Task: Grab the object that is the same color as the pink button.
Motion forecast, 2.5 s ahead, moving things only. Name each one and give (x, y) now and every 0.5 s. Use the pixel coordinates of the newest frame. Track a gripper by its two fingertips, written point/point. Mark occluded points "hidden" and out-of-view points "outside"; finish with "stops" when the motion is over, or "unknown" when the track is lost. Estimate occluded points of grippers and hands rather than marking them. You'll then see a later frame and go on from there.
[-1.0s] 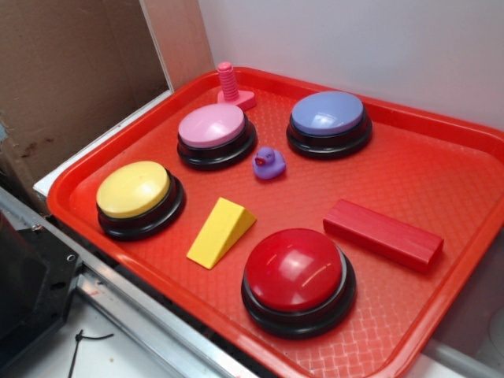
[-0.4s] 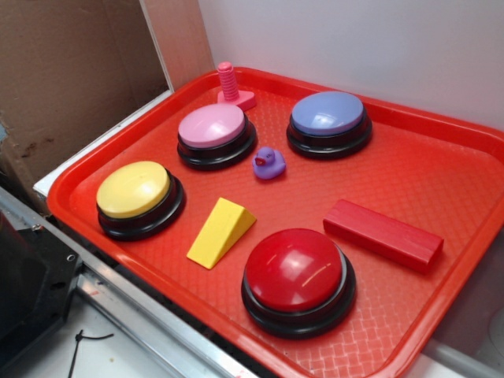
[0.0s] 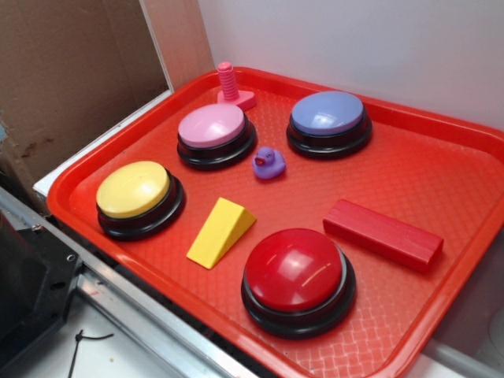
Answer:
robot's right gripper: outside (15, 12)/(52, 35) (149, 22)/(190, 44) (204, 26)/(246, 45) (206, 31)/(248, 51) (207, 72)/(246, 94)

